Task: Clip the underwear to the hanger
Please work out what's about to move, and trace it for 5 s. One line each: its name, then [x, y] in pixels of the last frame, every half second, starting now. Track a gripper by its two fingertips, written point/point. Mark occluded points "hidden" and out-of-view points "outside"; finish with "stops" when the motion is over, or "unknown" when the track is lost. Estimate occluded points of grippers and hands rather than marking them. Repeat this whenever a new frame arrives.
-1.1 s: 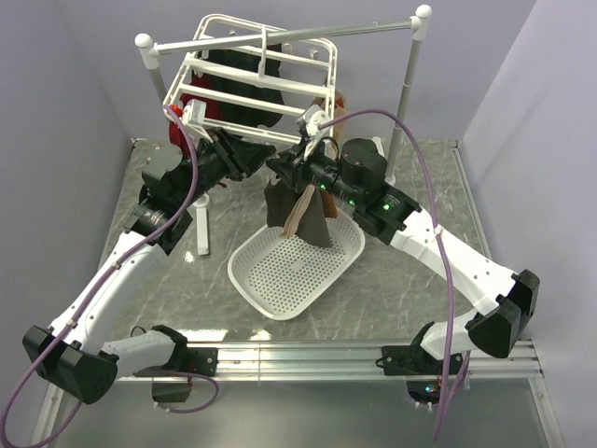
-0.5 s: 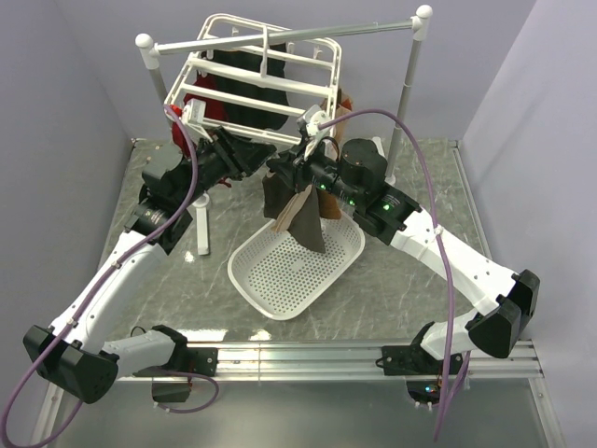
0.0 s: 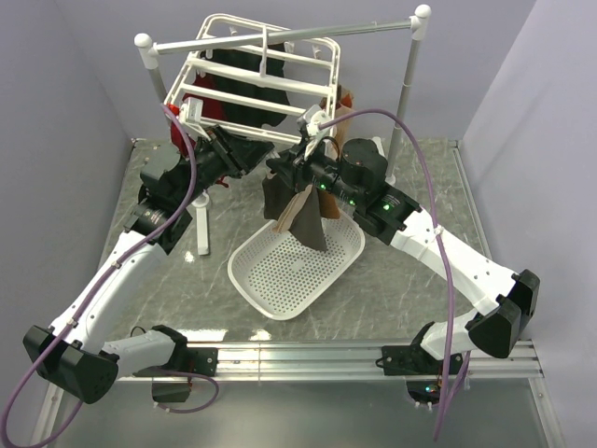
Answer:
orange-brown underwear: [332, 154] [325, 153] [323, 152] [322, 151] [321, 151] [321, 150] [320, 150] [321, 150] [322, 151] [326, 153] [327, 154]
robot's right gripper: [267, 161]/[271, 158] [268, 182]/[280, 164] [286, 228]/[283, 202] [289, 247]/[277, 209] [293, 239]/[278, 208] [298, 233]/[281, 207] [299, 222]/[289, 207] [295, 215]/[295, 215] [295, 205]/[295, 205] [290, 194]/[290, 194] [286, 182]/[286, 182]

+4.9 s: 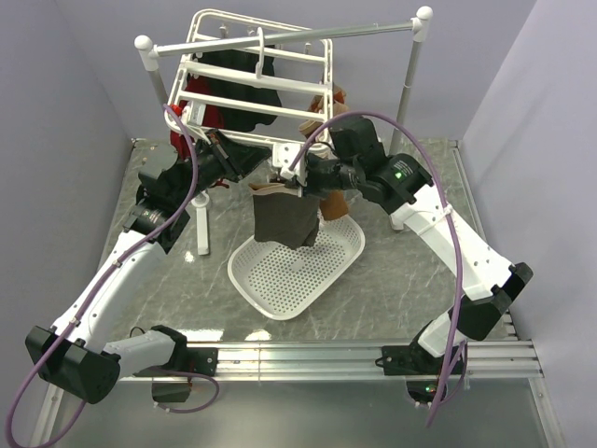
grey underwear with beige waistband: [286, 211] [288, 208] [288, 208] [290, 208] [293, 207] [298, 205] [299, 196] [290, 192] [308, 183] [316, 177] [318, 175]
red underwear: [197, 126] [198, 126] [199, 125] [200, 123] [200, 122] [201, 122] [206, 123] [201, 123] [208, 144] [209, 153] [209, 154]
black underwear: [242, 89] [243, 89] [245, 88] [244, 87] [242, 85] [247, 85] [260, 87] [240, 88] [226, 93] [215, 96] [209, 97]
orange-brown underwear: [327, 154] [327, 154] [327, 156] [327, 158] [327, 157] [330, 154] [335, 149] [321, 145] [322, 129] [319, 119] [315, 116]
robot's left gripper: [270, 150]/[270, 150] [270, 151]/[270, 151] [270, 152]/[270, 152] [271, 155]/[271, 155] [271, 156]/[271, 156] [269, 155]/[272, 157] [266, 161]/[281, 169] [251, 178]/[270, 189] [232, 208]/[254, 218] [206, 205]/[237, 216] [189, 208]/[223, 217]
robot's right gripper: [286, 185]/[286, 185] [284, 175]/[284, 175] [284, 175]/[284, 175] [285, 173]/[285, 173] [282, 171]/[282, 171] [280, 170]/[280, 170] [279, 165]/[279, 165] [275, 171]/[277, 158] [296, 192]/[306, 156] [376, 211]/[403, 185] [398, 235]/[430, 218]

